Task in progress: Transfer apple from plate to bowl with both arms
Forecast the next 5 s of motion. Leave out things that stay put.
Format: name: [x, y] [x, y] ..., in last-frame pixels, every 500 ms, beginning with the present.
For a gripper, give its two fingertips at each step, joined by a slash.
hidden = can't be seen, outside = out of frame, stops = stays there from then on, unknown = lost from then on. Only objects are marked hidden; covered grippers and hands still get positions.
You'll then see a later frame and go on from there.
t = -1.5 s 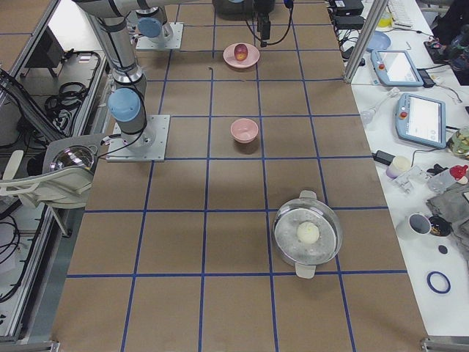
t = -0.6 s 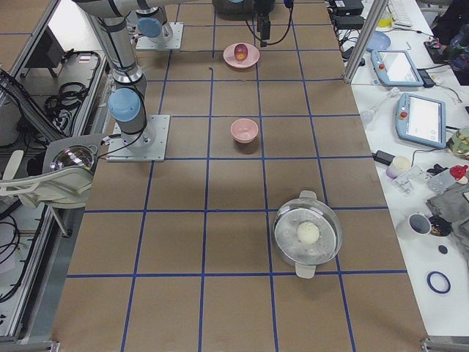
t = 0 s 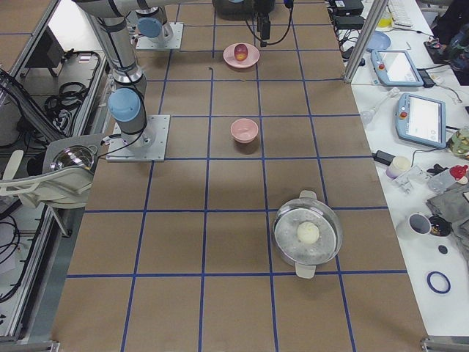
red-yellow apple: [241, 52] [241, 52] [241, 52] [241, 52] [241, 52] [241, 52] [241, 52] hidden hidden [252, 39] [255, 33]
robot's left gripper: outside outside outside outside [250, 17]/[251, 27] [246, 39]/[248, 48] [244, 43]/[245, 53] [244, 46]/[245, 57] [246, 48]/[247, 56] [256, 31]/[258, 39] [259, 27]/[261, 34]
robot's right gripper: [261, 32]/[263, 46] [261, 32]/[263, 46] [260, 32]/[263, 46] [260, 32]/[263, 46] [260, 32]/[263, 46] [260, 32]/[263, 47] [259, 37]/[262, 51] [256, 71]/[257, 86] [250, 114]/[249, 130] [245, 130]/[244, 144] [245, 140]/[245, 141]

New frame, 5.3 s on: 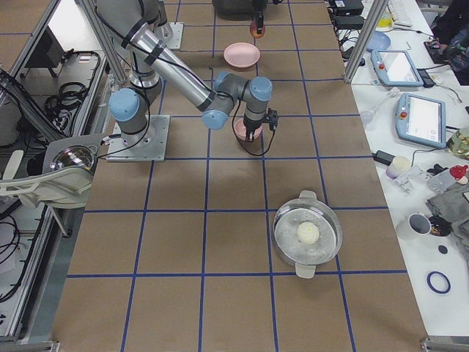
red-yellow apple: [257, 30] [257, 30] [256, 31] [255, 34] [250, 50] [244, 66] [241, 78] [239, 87] [239, 91] stops
small pink bowl: [248, 129] [246, 115] [245, 101] [243, 90] stops
robot's left gripper: [259, 26]/[261, 33] [259, 26]/[260, 33] [258, 26]/[260, 33] [258, 27]/[260, 34] [254, 34]/[256, 41] [247, 55]/[250, 61] [241, 77]/[244, 83] [239, 84]/[242, 91] [240, 85]/[243, 92] [242, 80]/[245, 89] [252, 61]/[255, 71]
robot's right gripper: [248, 139]/[248, 140] [249, 118]/[249, 119] [244, 102]/[244, 102] [243, 99]/[243, 100] [255, 83]/[256, 98] [257, 54]/[258, 69] [259, 39]/[261, 54] stops

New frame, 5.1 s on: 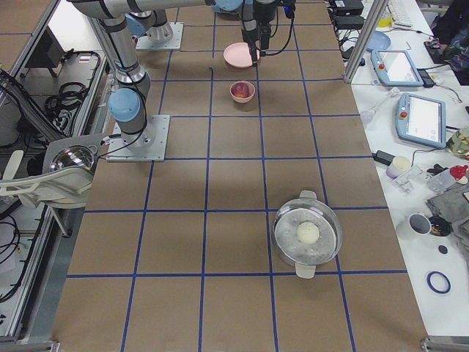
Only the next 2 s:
robot's left gripper: [255, 54]/[257, 64] [254, 16]/[256, 26] outside outside outside

